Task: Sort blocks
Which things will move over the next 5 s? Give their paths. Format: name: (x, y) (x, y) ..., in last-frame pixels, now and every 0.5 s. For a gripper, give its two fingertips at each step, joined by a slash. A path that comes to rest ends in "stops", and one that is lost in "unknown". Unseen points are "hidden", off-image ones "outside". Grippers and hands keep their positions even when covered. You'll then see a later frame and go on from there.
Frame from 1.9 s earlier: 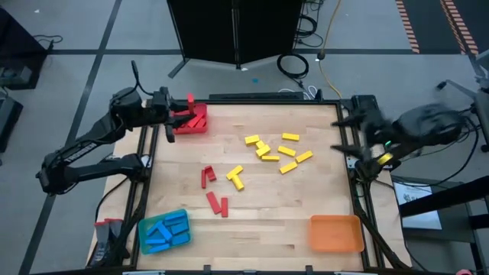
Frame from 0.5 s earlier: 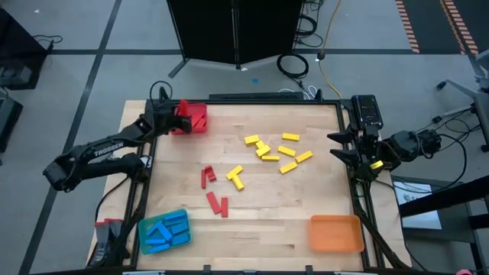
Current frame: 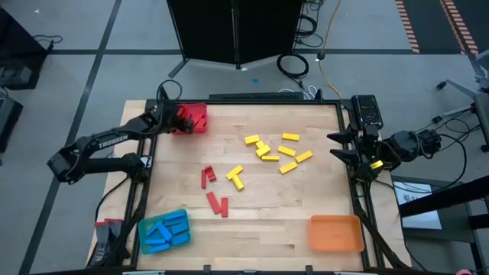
red block: (203, 179) (203, 179) (203, 179) (203, 179) (203, 179) hidden hidden hidden (211, 160) (199, 127) (192, 108)
robot's left gripper: (181, 121)/(187, 122) (180, 120)/(187, 123) (190, 105)/(197, 109) (204, 134)/(207, 143) (207, 169)/(204, 179) (208, 174)/(202, 181) (206, 178)/(200, 184) (203, 176)/(201, 178) (214, 137)/(215, 140) (193, 99)/(195, 99) (194, 109)/(196, 110)

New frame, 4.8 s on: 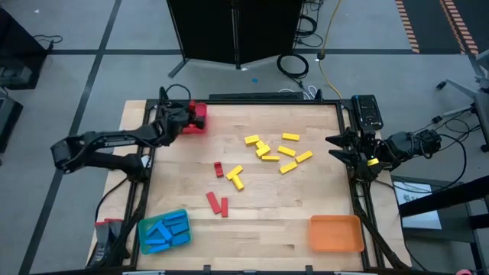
red block: (192, 108) hidden hidden hidden (192, 123) (192, 123) (192, 123) (192, 123) (192, 123) hidden (192, 123)
red arch block: (219, 170) (219, 170) (219, 170) (219, 170) (219, 170) (219, 169) (219, 169) (221, 167) (217, 156) (206, 122) (185, 117)
robot's left gripper: (192, 105)/(195, 106) (195, 114)/(197, 115) (194, 113)/(204, 116) (215, 112)/(220, 122) (219, 150)/(217, 161) (215, 158)/(217, 168) (216, 158)/(217, 165) (220, 162)/(221, 162) (218, 153)/(218, 154) (201, 113)/(202, 114) (178, 107)/(178, 107)

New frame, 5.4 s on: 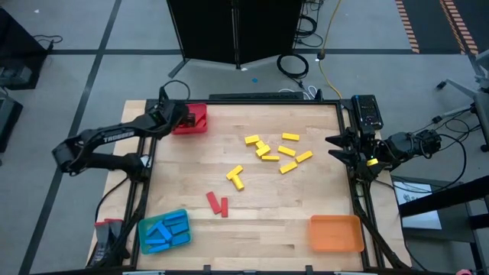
robot's left gripper: (179, 113)/(179, 113) (180, 115)/(182, 116) (188, 116)/(190, 116) (189, 116)/(194, 118) (200, 109)/(208, 112) (219, 142)/(219, 154) (220, 178)/(214, 189) (214, 195)/(205, 203) (216, 194)/(207, 201) (213, 199)/(206, 203) (213, 198)/(208, 201)

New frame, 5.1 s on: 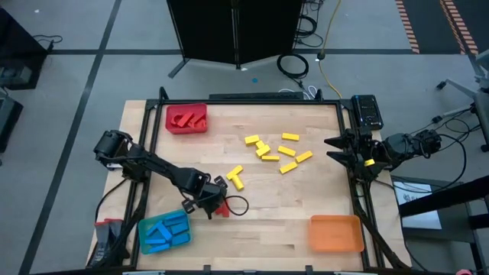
red block: (215, 204) (217, 172) (220, 140) (211, 120) (195, 109) (186, 102) hidden hidden hidden (186, 119) (186, 119)
robot's left gripper: (213, 197)/(208, 201) (220, 193)/(216, 198) (229, 145)/(230, 152) (197, 109)/(202, 113) (181, 98)/(187, 99) (183, 111)/(189, 112) (184, 118)/(189, 118) (182, 118)/(193, 118) (199, 93)/(208, 100) (226, 139)/(224, 153) (234, 174)/(227, 186)

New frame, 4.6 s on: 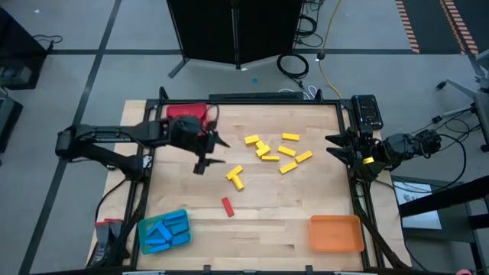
red block: (228, 207) (228, 207) (228, 207) (228, 207) (228, 208) (234, 197) (238, 137) (199, 112) hidden hidden hidden
robot's left gripper: (229, 147)/(225, 161) (234, 181)/(225, 192) (230, 198)/(220, 205) (230, 200)/(218, 206) (228, 202)/(220, 206) (227, 199)/(223, 202) (237, 138)/(238, 143) (189, 98)/(194, 100) (176, 113)/(180, 113) (175, 117)/(179, 116) (175, 119)/(180, 118)

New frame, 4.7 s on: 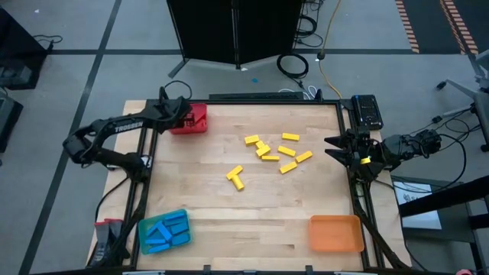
robot's left gripper: (174, 119)/(178, 119) (176, 117)/(185, 117) (183, 103)/(194, 104) (179, 91)/(188, 93) (178, 95)/(186, 98) (179, 96)/(186, 100) (176, 101)/(183, 105) (176, 102)/(183, 106) stops
robot's right gripper: (324, 151)/(324, 140) (324, 151)/(324, 140) (326, 142)/(325, 131) (323, 130)/(329, 118) (311, 118)/(326, 106) (310, 109)/(324, 100) (312, 152)/(315, 139) (307, 165)/(302, 153) (303, 165)/(299, 154) (304, 163)/(302, 160) (299, 154)/(299, 150)

